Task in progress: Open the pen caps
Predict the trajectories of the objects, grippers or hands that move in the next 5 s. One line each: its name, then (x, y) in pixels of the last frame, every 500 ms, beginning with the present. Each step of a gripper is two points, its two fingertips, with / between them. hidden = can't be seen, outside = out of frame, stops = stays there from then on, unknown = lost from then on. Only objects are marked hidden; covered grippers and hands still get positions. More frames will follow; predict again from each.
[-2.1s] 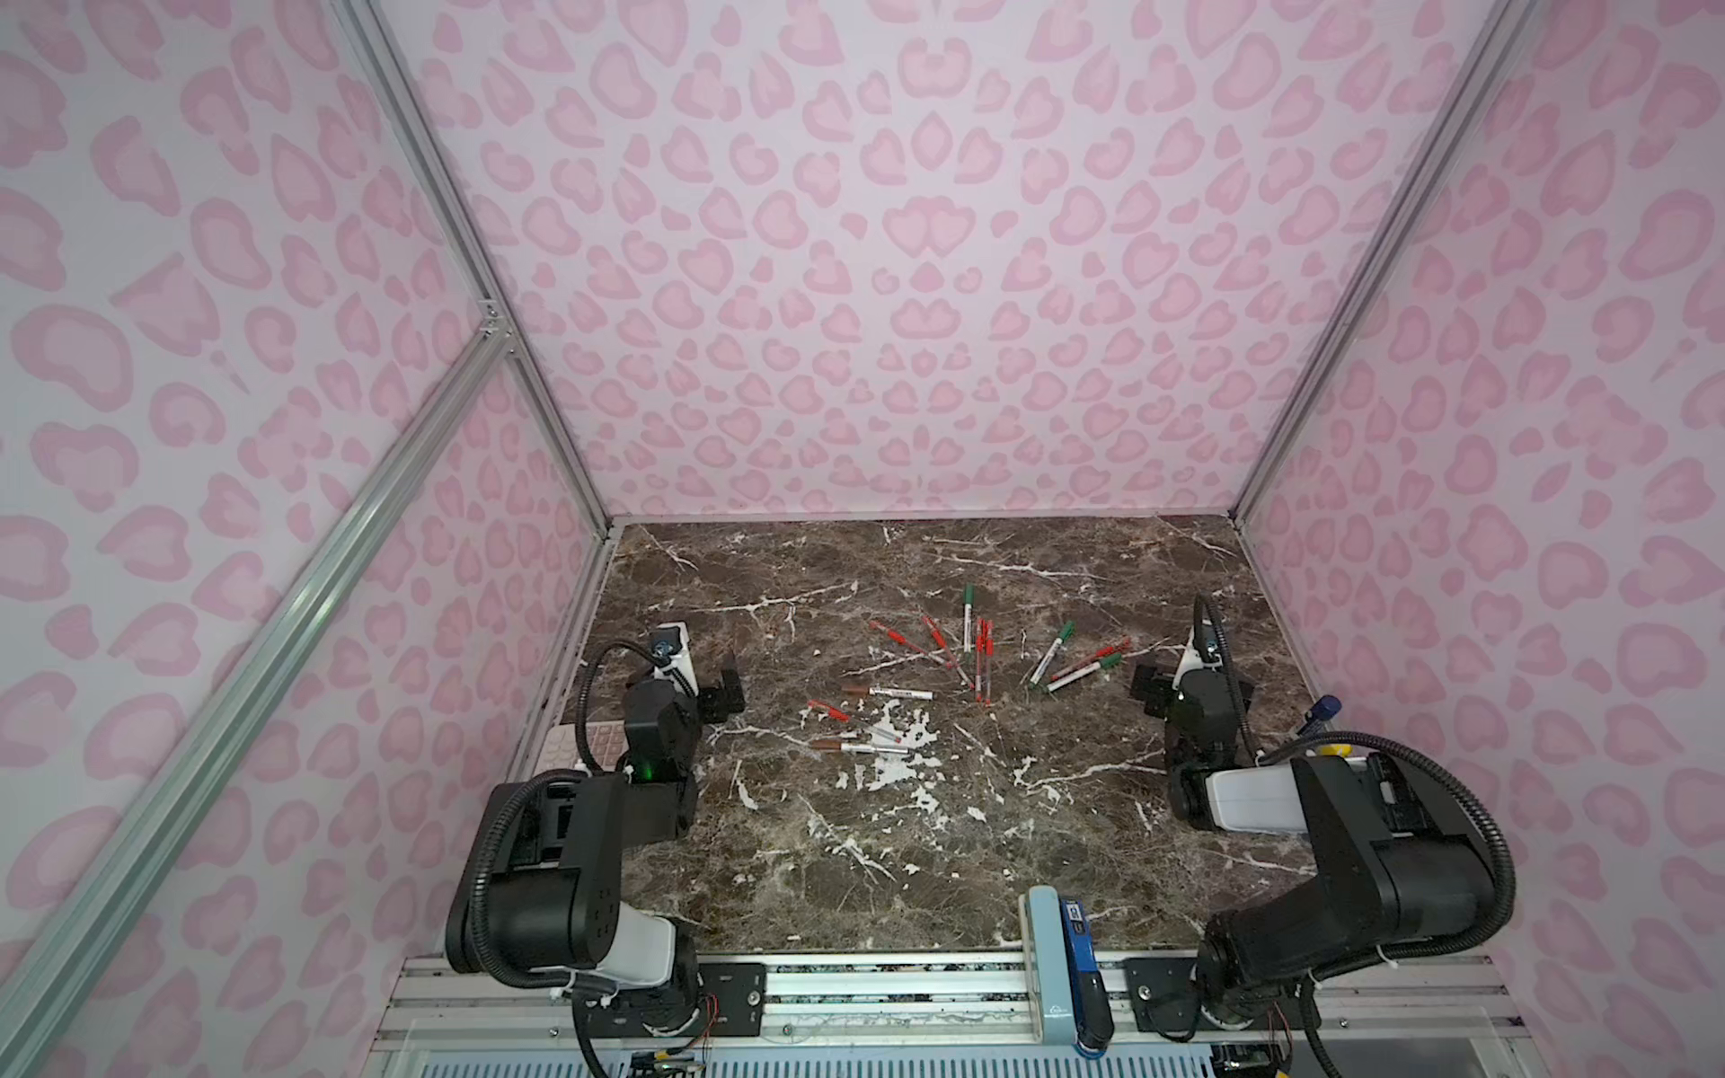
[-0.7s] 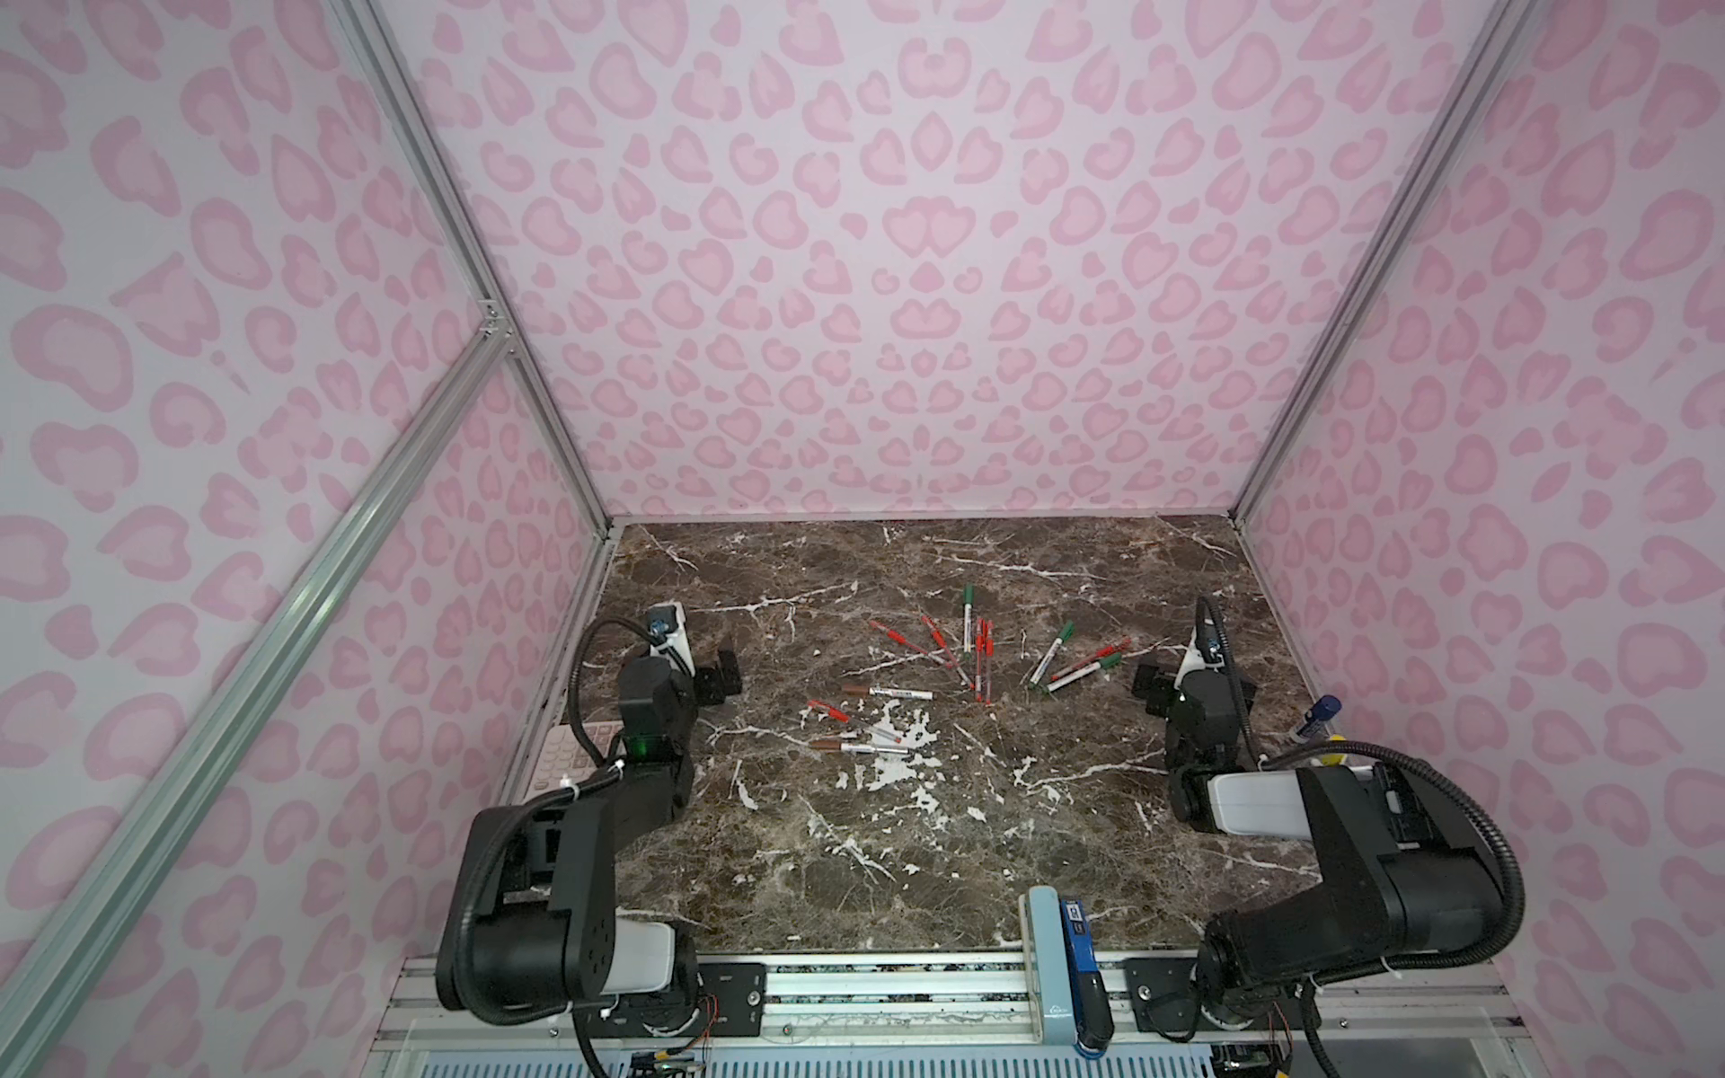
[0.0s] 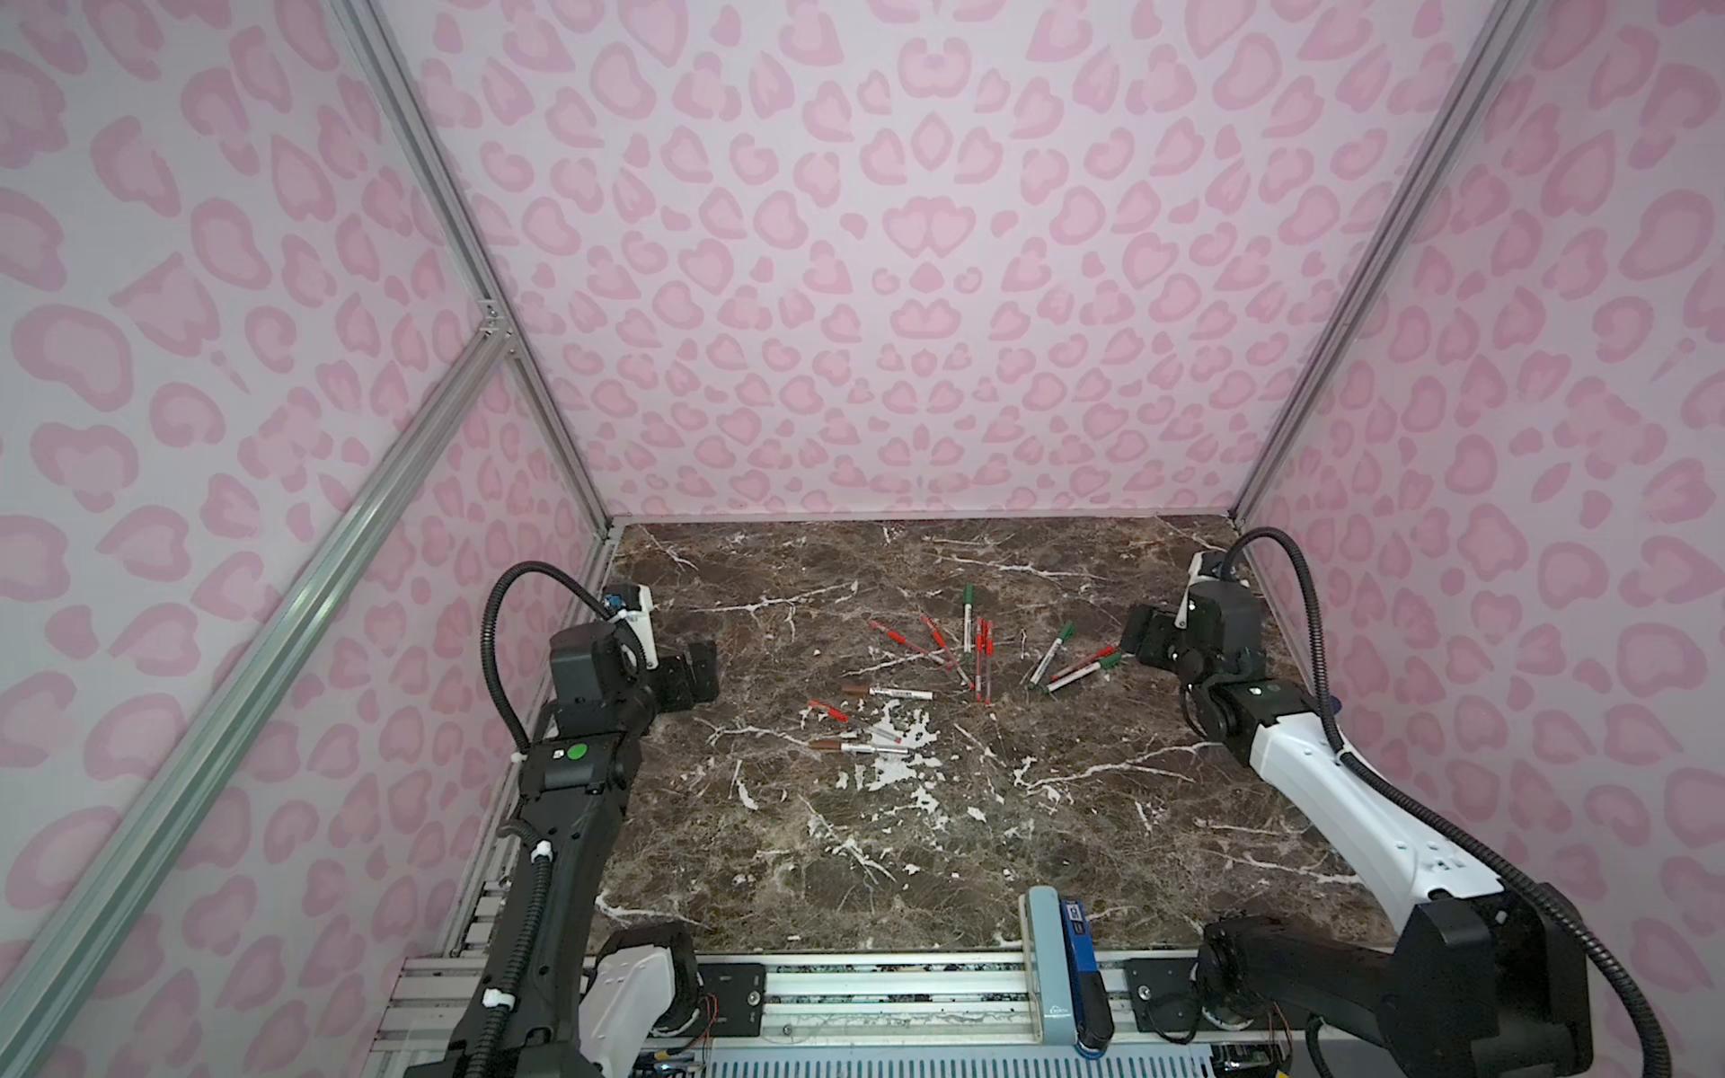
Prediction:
white marker with brown tip: (862, 747) (862, 747) (862, 747) (862, 747) (862, 747) (862, 741) (862, 717) (827, 695) (816, 693) (812, 697) (828, 713)
brown pen cap: (827, 747) (827, 747) (827, 747) (827, 747) (827, 747) (830, 738) (833, 698) (811, 668) (797, 668) (789, 660) (765, 624)
left gripper: (709, 641)/(687, 644) (722, 647)/(701, 649) (713, 625)/(691, 628) (719, 635)/(698, 638) (728, 641)/(706, 647) (736, 644)/(714, 649) (779, 641)/(763, 644) (809, 649)/(795, 649) (805, 648)/(796, 649) (799, 641)/(794, 644) (775, 617)/(770, 619)
right gripper: (1129, 609)/(1148, 609) (965, 652)/(981, 644) (867, 723)/(874, 708) (856, 742)/(861, 728) (860, 752)/(862, 741) (862, 747)/(865, 738) (854, 717)/(860, 711) (819, 698)/(827, 693) (808, 696)/(816, 690) (806, 704)/(814, 699) (828, 729)/(836, 724)

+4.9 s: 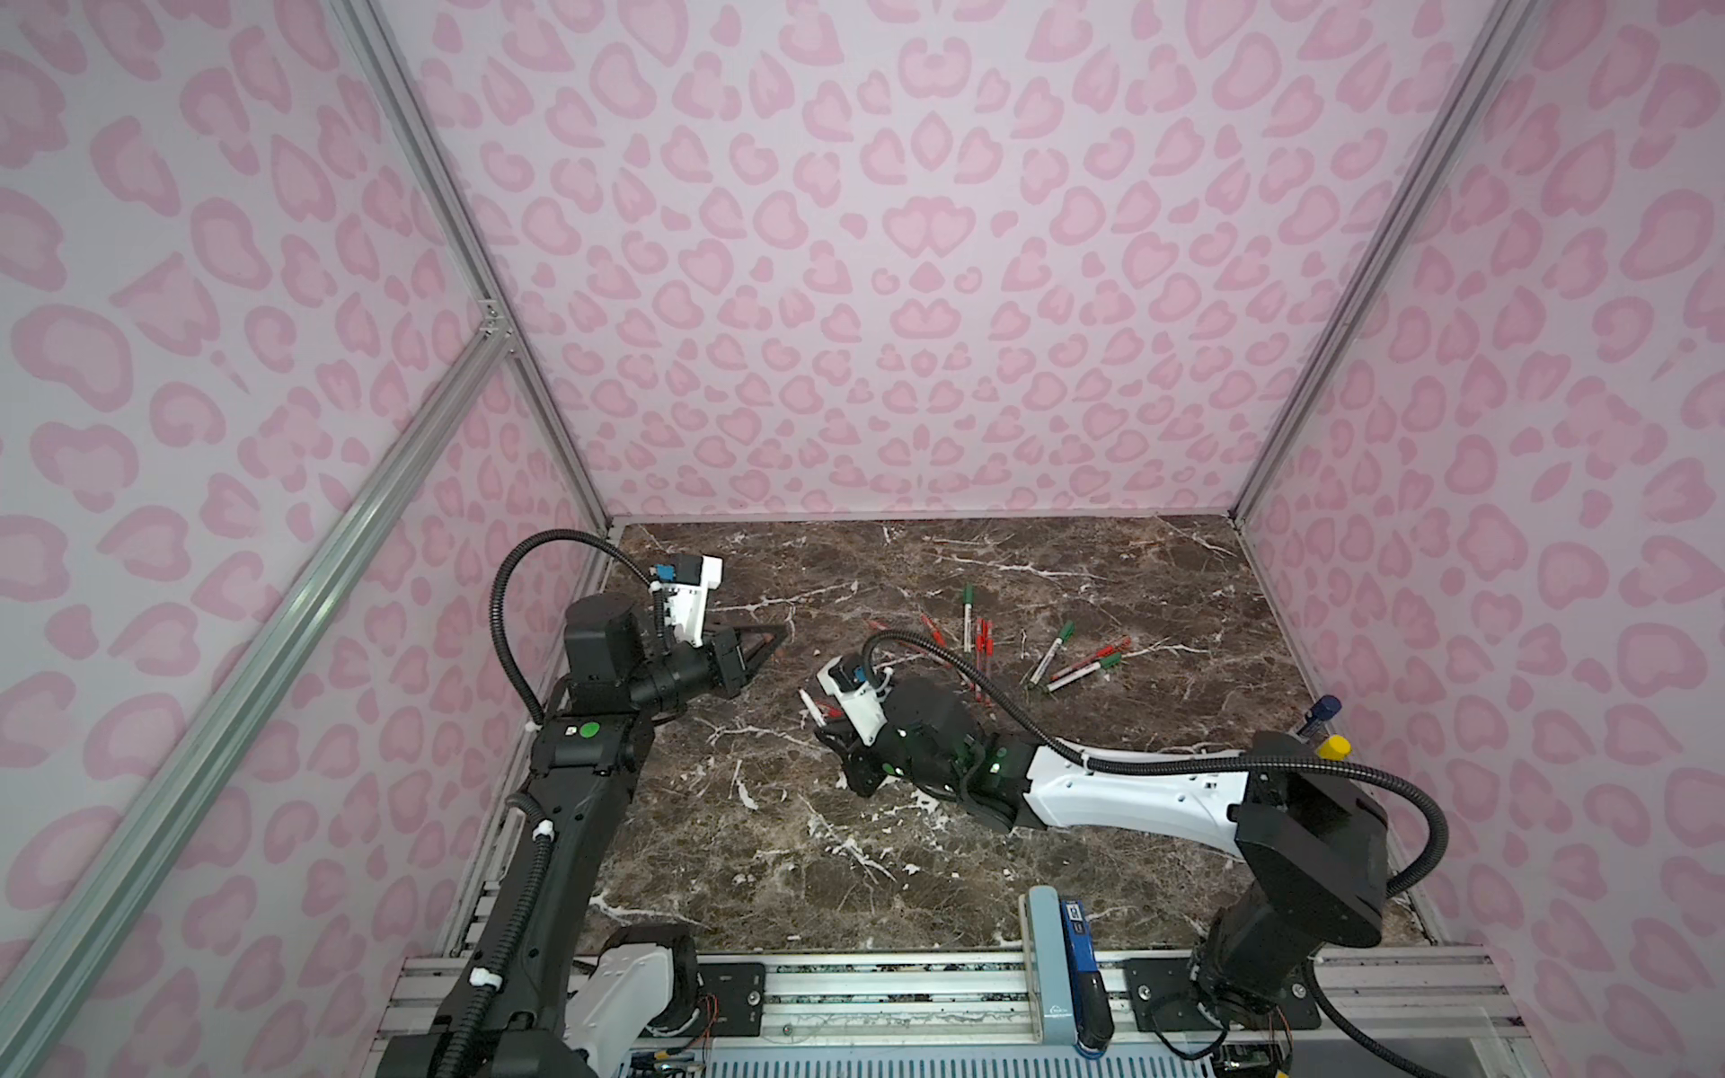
white marker with brown tip: (817, 714) (873, 709) (995, 693) (1067, 698) (1076, 703) (1086, 694) (1127, 646) (1167, 598) (1187, 584) (1170, 616) (1154, 633)
brown pen cap: (773, 636) (730, 577) hidden hidden (709, 641) stops
left gripper: (784, 628)/(779, 631) (738, 571)/(733, 574) (722, 582)/(714, 582) (717, 620)/(709, 620) (715, 633)/(705, 633) (723, 635)/(703, 635) (737, 641)/(716, 641) (751, 648)/(728, 648) stops
right gripper: (817, 730)/(825, 725) (873, 725)/(881, 720) (992, 711)/(1003, 709) (1062, 717)/(1073, 714) (1071, 722)/(1081, 720) (1080, 712)/(1091, 710) (1119, 663)/(1129, 662) (1157, 614)/(1166, 614) (1178, 596)/(1186, 596) (1166, 619)/(1174, 619) (1150, 632)/(1161, 632)

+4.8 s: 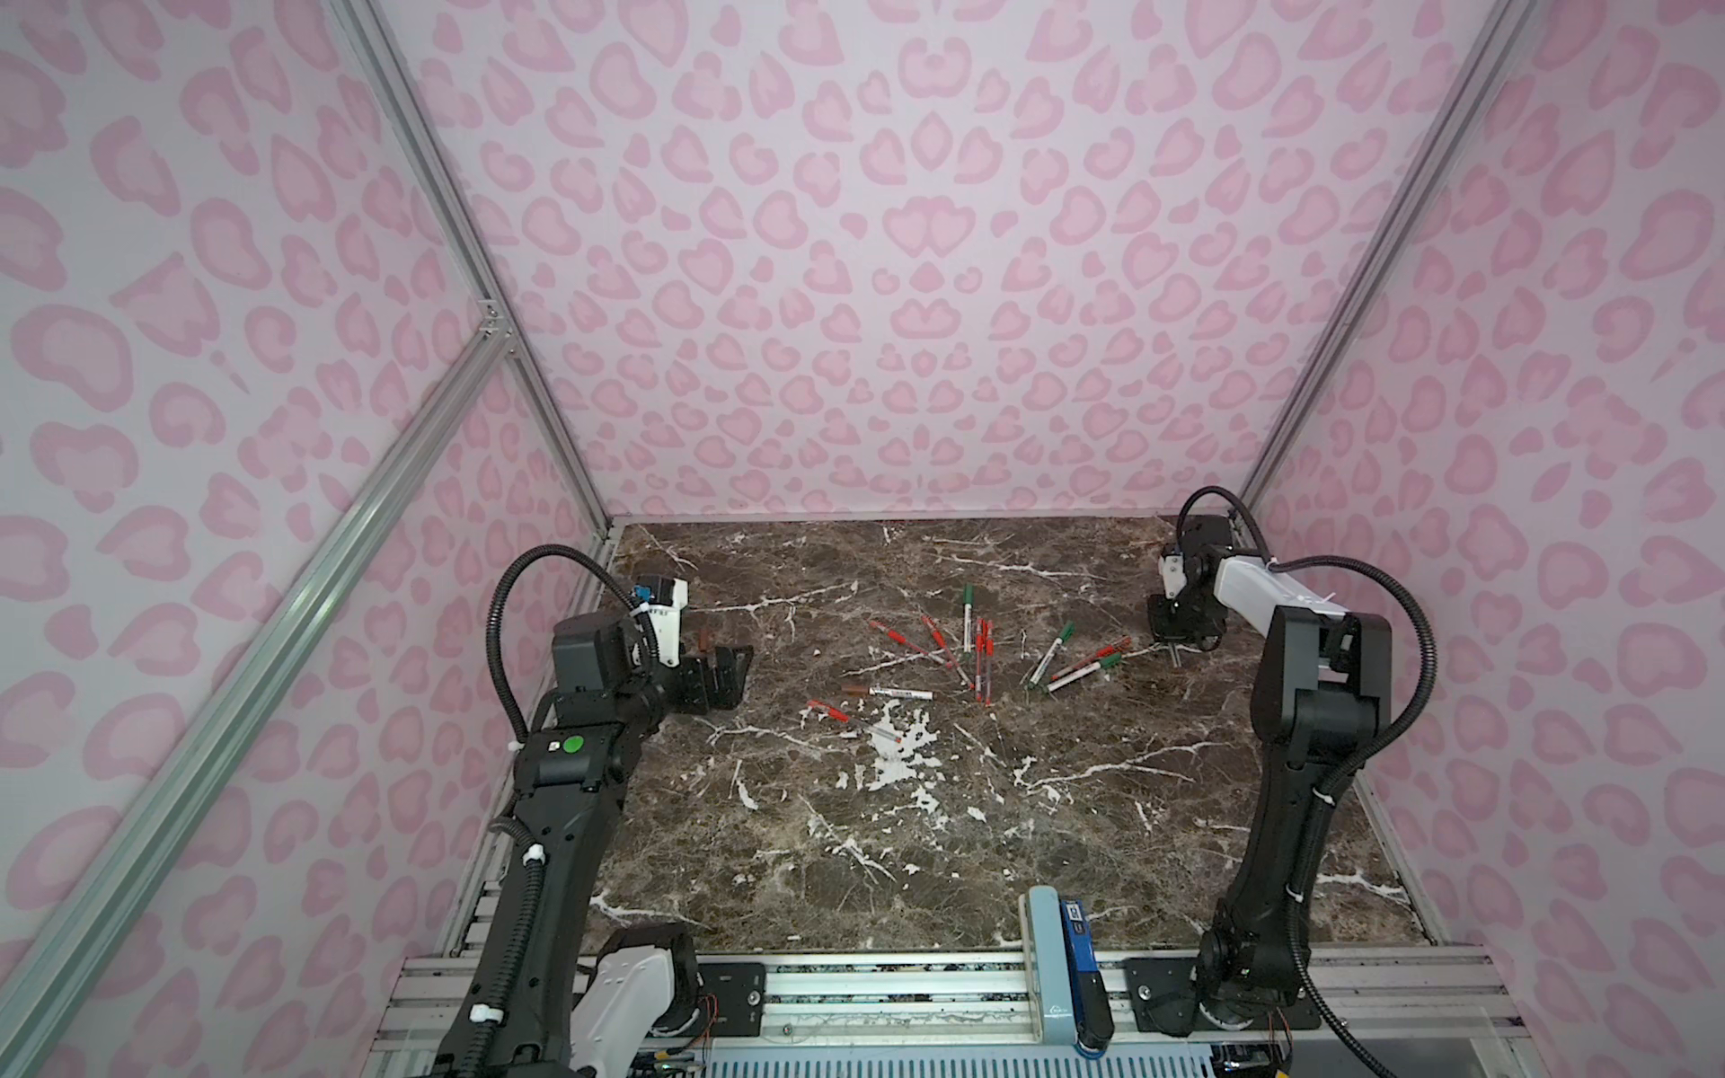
white marker with brown tip: (900, 693) (900, 693) (900, 693) (900, 693) (900, 693) (900, 693) (900, 691) (903, 679) (862, 683) (820, 693) (805, 691)
brown pen cap: (862, 690) (862, 690) (862, 690) (862, 690) (862, 690) (862, 690) (864, 685) (872, 664) (840, 655) (803, 660) (789, 658)
left gripper: (752, 647)/(728, 647) (749, 647)/(725, 647) (749, 647)/(725, 647) (749, 647)/(725, 647) (749, 646)/(725, 647) (749, 644)/(725, 647) (749, 644)/(727, 647) (761, 645)/(741, 647) (793, 648)/(777, 647) stops
right gripper: (1151, 631)/(1159, 631) (1148, 633)/(1164, 633) (1084, 630)/(1098, 624) (1011, 635)/(1024, 624) (922, 672)/(932, 658) (895, 701)/(900, 685) (897, 697)/(902, 686) (899, 683)/(904, 675) (858, 689)/(865, 682) (817, 702)/(825, 697) (803, 701)/(811, 696)

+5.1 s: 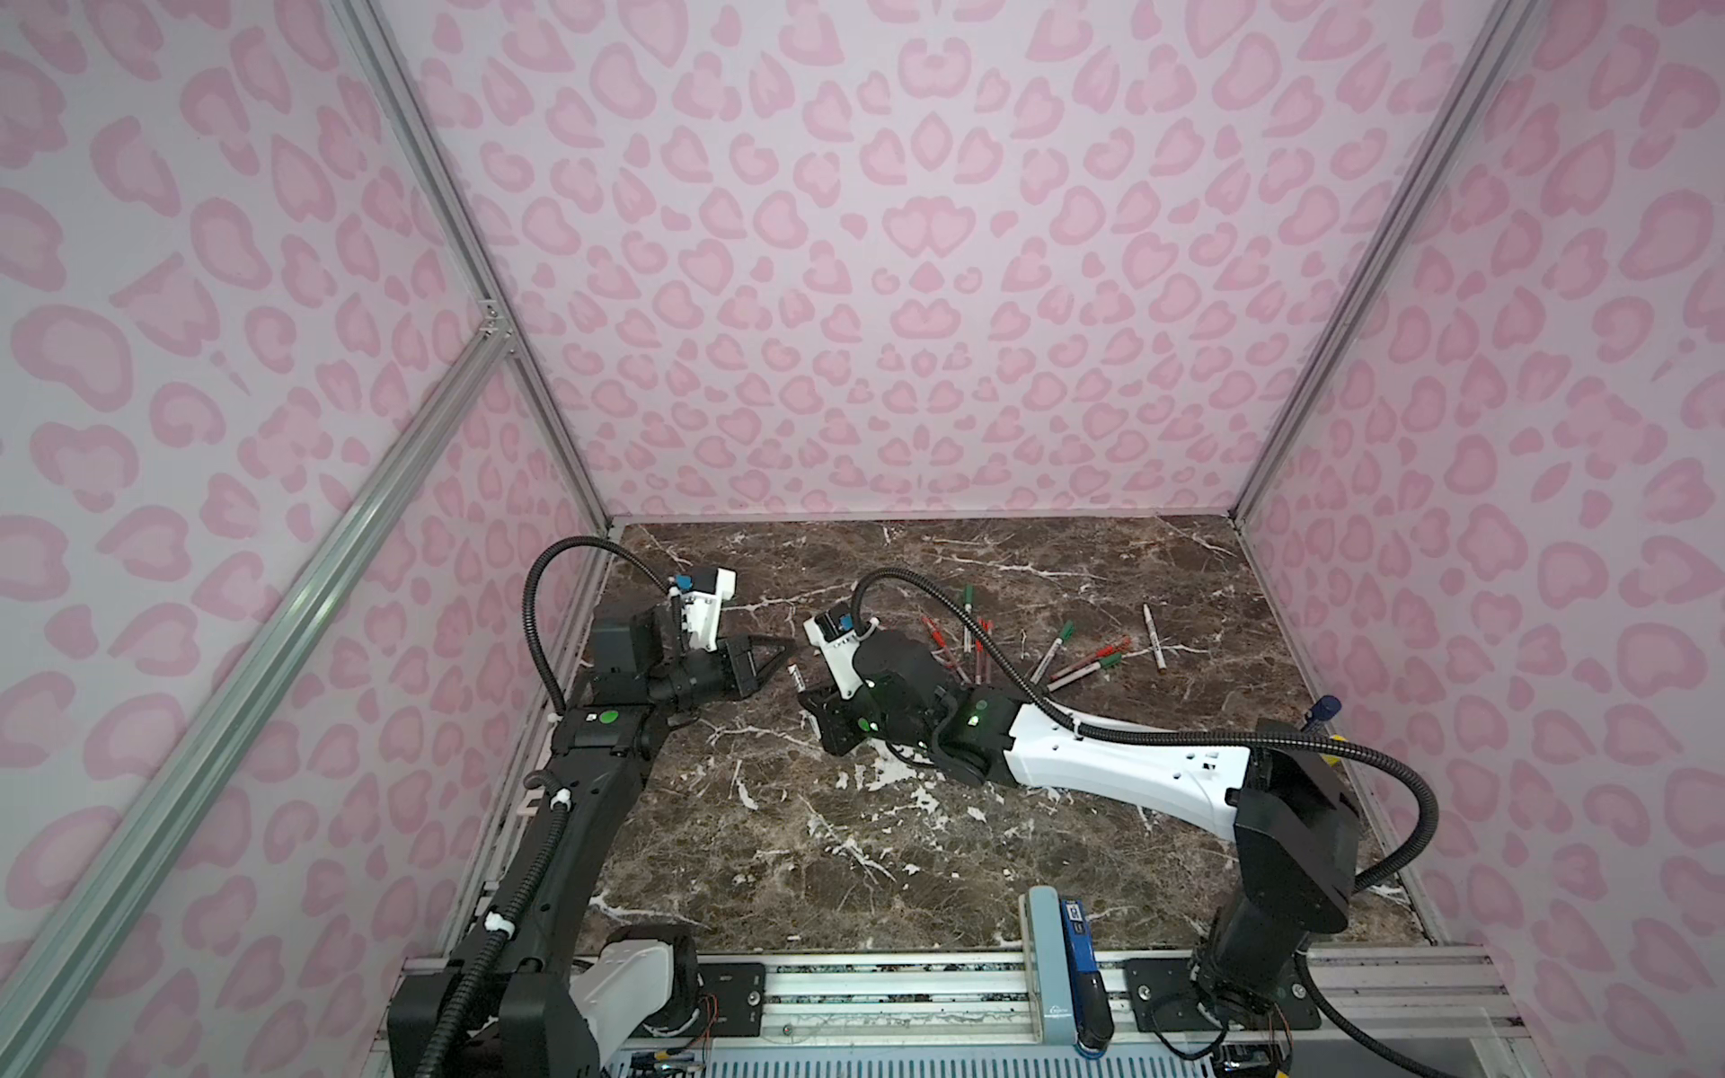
white marker with brown tip: (803, 690) (795, 690) (806, 714) (889, 703) (984, 701) (997, 695) (1007, 691) (1051, 664) (1115, 621) (1143, 592) (1139, 582)
brown pen cap: (787, 658) (779, 655) (755, 617) (744, 590) (733, 614) (725, 639) (725, 641) hidden (725, 641) stops
left gripper: (795, 644)/(790, 644) (787, 644)/(782, 644) (763, 609)/(757, 609) (749, 585)/(744, 585) (738, 609)/(730, 609) (733, 628)/(722, 628) (741, 613)/(724, 613) (757, 613)/(738, 613) (770, 641)/(748, 641) stops
right gripper: (801, 701)/(809, 695) (790, 698)/(798, 693) (809, 736)/(817, 730) (887, 730)/(898, 725) (978, 730)/(989, 725) (992, 722)/(1003, 720) (1001, 718)/(1012, 716) (1046, 689)/(1057, 687) (1110, 637)/(1121, 636) (1136, 602)/(1147, 602) (1132, 594)/(1142, 594)

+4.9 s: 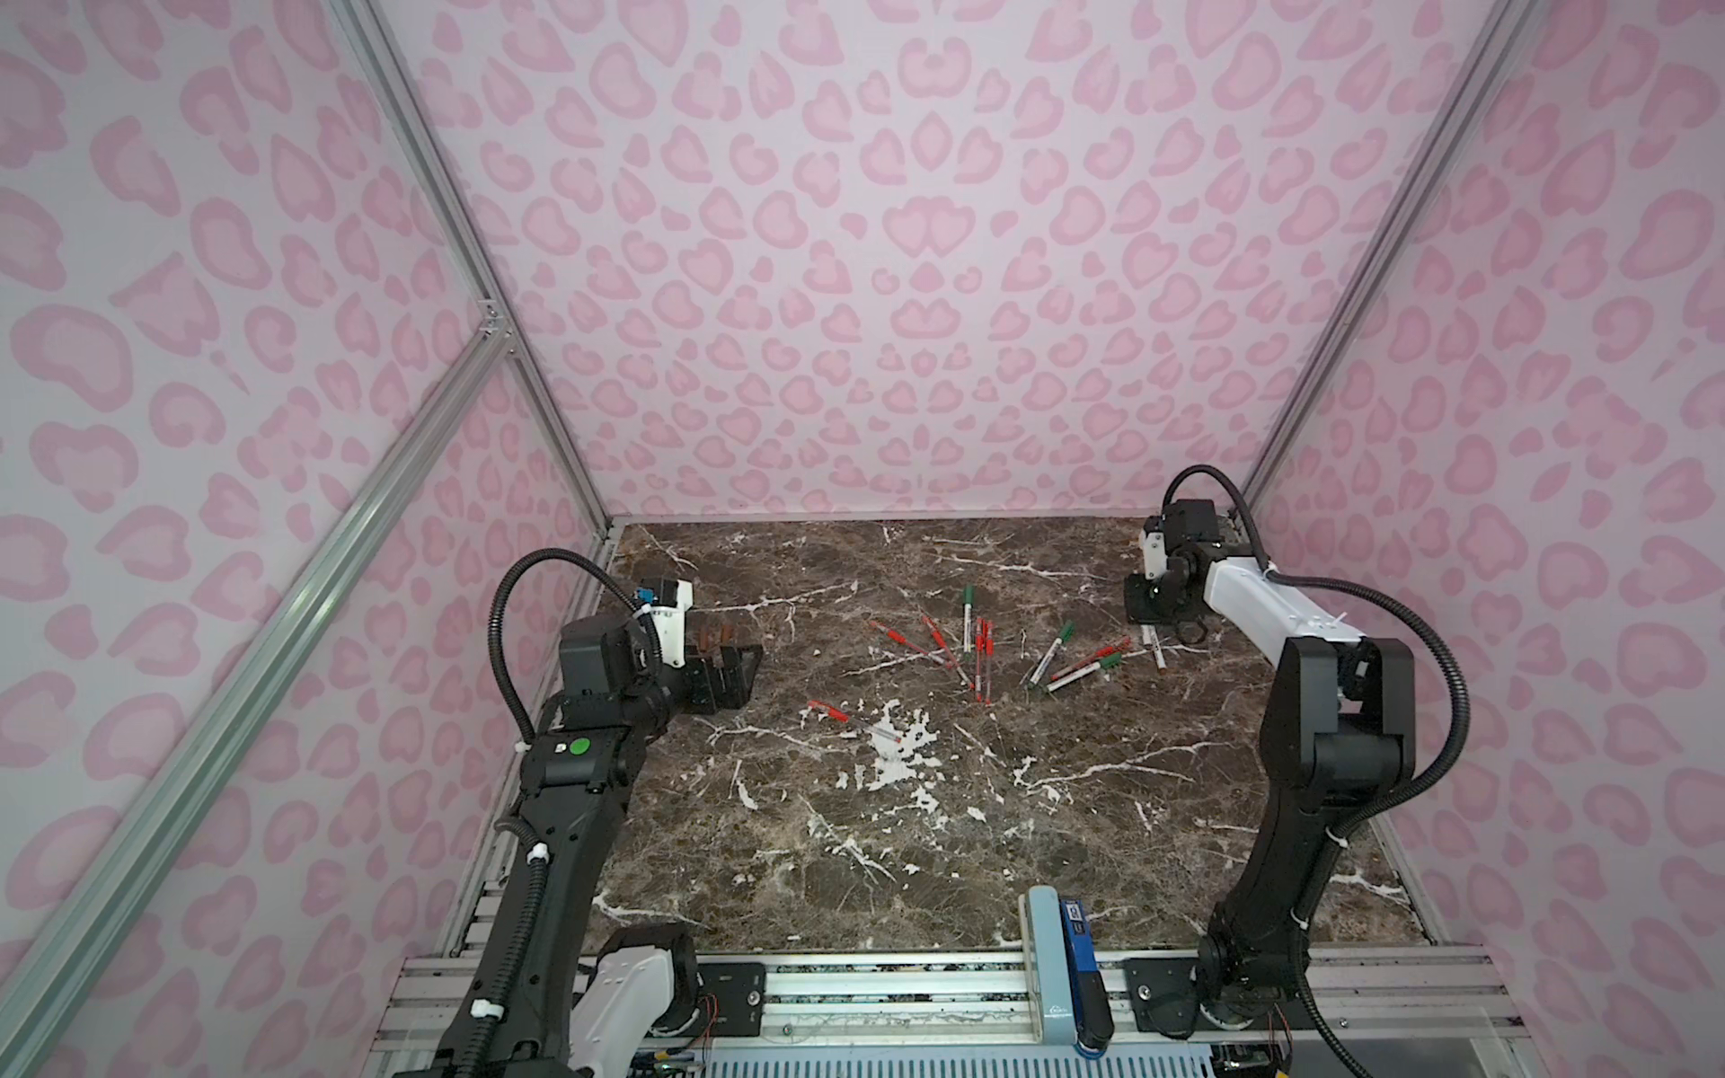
white marker with brown tip: (1140, 577) (1136, 617) (1135, 631) (1135, 631) hidden (1135, 631) stops
white marker with green tip: (1078, 676) (1078, 676) (1078, 676) (1078, 676) (1075, 673) (1035, 666) (1016, 666) (1016, 669) (1016, 673) (996, 684) (972, 696)
green pen cap: (1111, 660) (1111, 660) (1111, 660) (1111, 660) hidden hidden hidden hidden hidden hidden (960, 663)
white marker with green cap: (1051, 655) (1051, 655) (1051, 655) (1051, 655) (1051, 655) (1012, 650) (989, 647) stops
red pen: (1086, 663) (1086, 663) (1086, 663) (1086, 663) (1077, 661) (1024, 658) (997, 654) (992, 648) stops
left gripper: (763, 644)/(738, 647) (758, 642)/(734, 645) (755, 641)/(730, 644) (753, 641)/(728, 644) (750, 641)/(726, 644) (749, 640)/(725, 642) (751, 639)/(726, 641) (753, 639)/(728, 641) (754, 639)/(730, 641) (773, 639)/(751, 638) (794, 639)/(774, 634)
right gripper: (1132, 590)/(1143, 590) (1130, 617)/(1138, 617) (1124, 625)/(1143, 625) (1114, 633)/(1131, 633) (1096, 643)/(1112, 645) (1026, 636)/(1044, 635) (998, 640)/(1015, 637) (1003, 653)/(1017, 650) (1007, 667)/(1019, 664) (989, 682)/(1000, 679) (967, 698)/(978, 695)

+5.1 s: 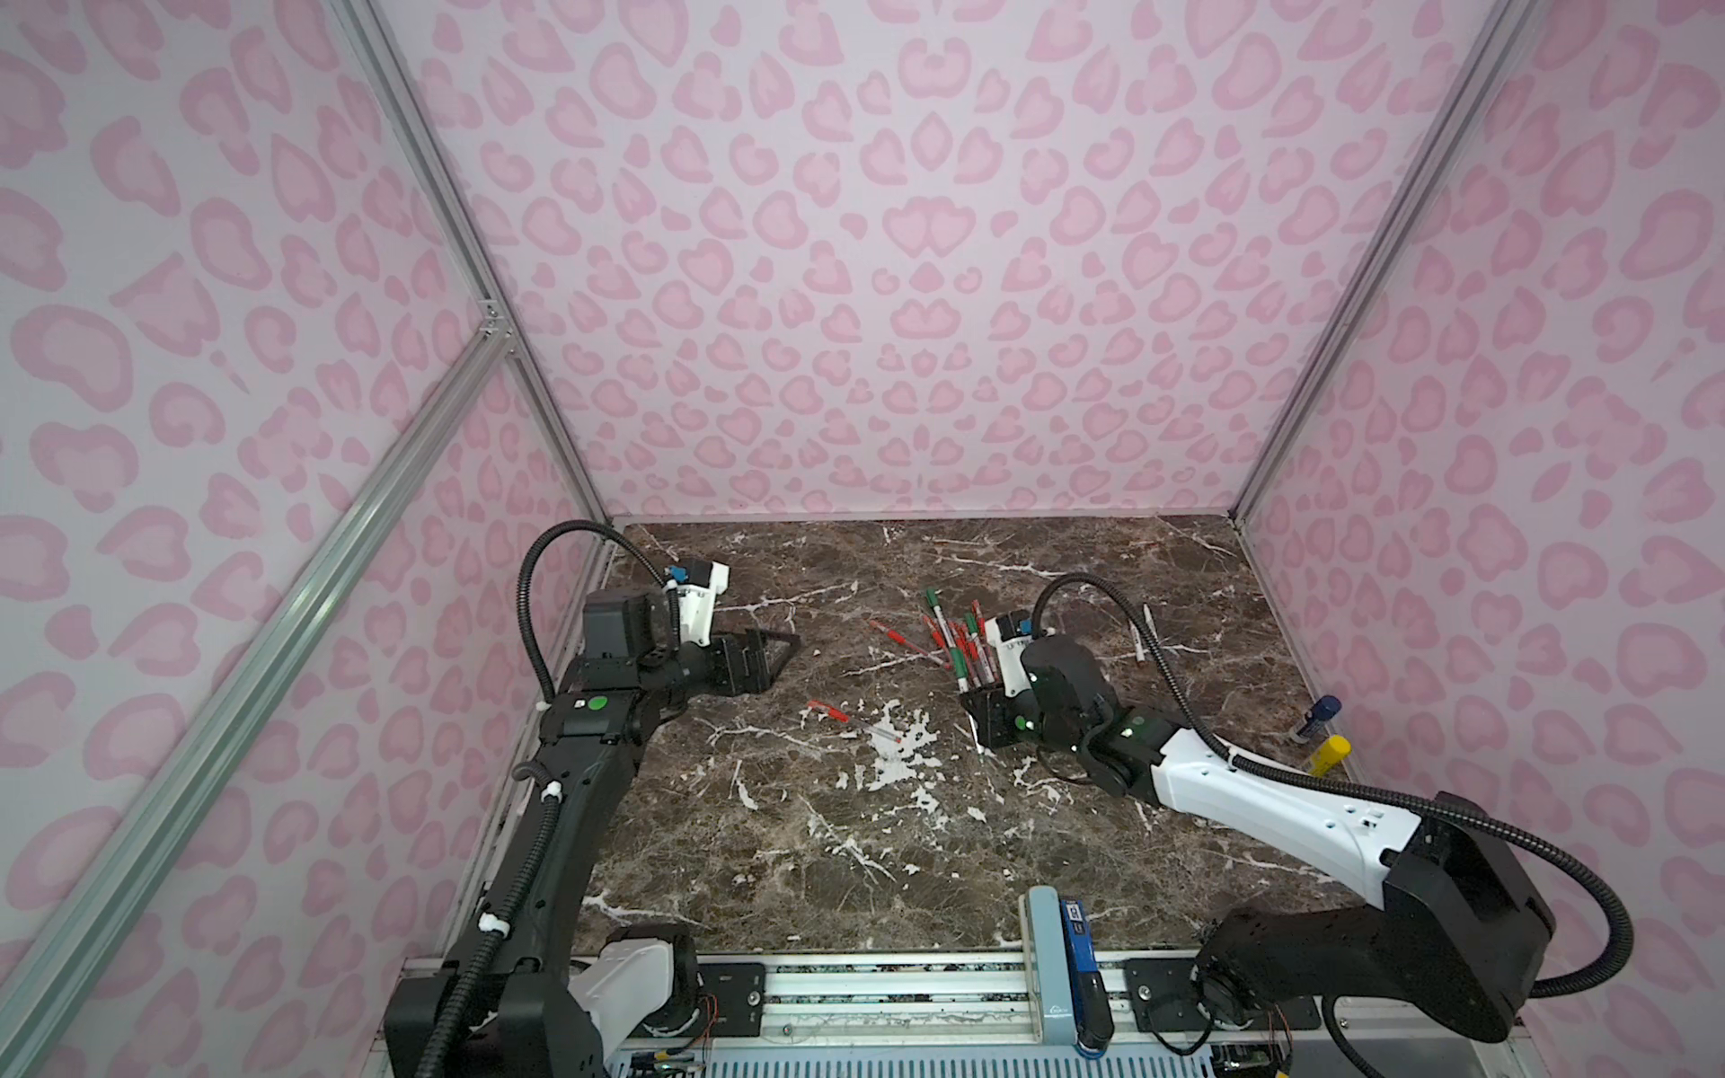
white marker with green tip: (968, 698) (866, 712) (840, 717) (822, 720) (824, 723) (836, 731) (899, 722) (975, 704) (997, 709) stops
green pen cap: (960, 663) (856, 677) (831, 680) (813, 681) (804, 666) (790, 641) (778, 619) (768, 608) (765, 636) stops
left gripper: (798, 639)/(779, 633) (843, 661)/(827, 655) (839, 665)/(827, 664) (832, 668)/(827, 668) (822, 655)/(817, 655) (805, 629)/(800, 629) (786, 608)/(780, 608) (773, 600)/(765, 600) (771, 627)/(763, 627) (779, 619)/(760, 619) (776, 598)/(757, 598)
right gripper: (962, 701)/(973, 698) (861, 715)/(871, 712) (835, 721)/(846, 718) (817, 726)/(828, 723) (818, 740)/(829, 738) (833, 757)/(843, 754) (895, 749)/(906, 747) (969, 731)/(980, 728) (989, 736)/(1000, 733) stops

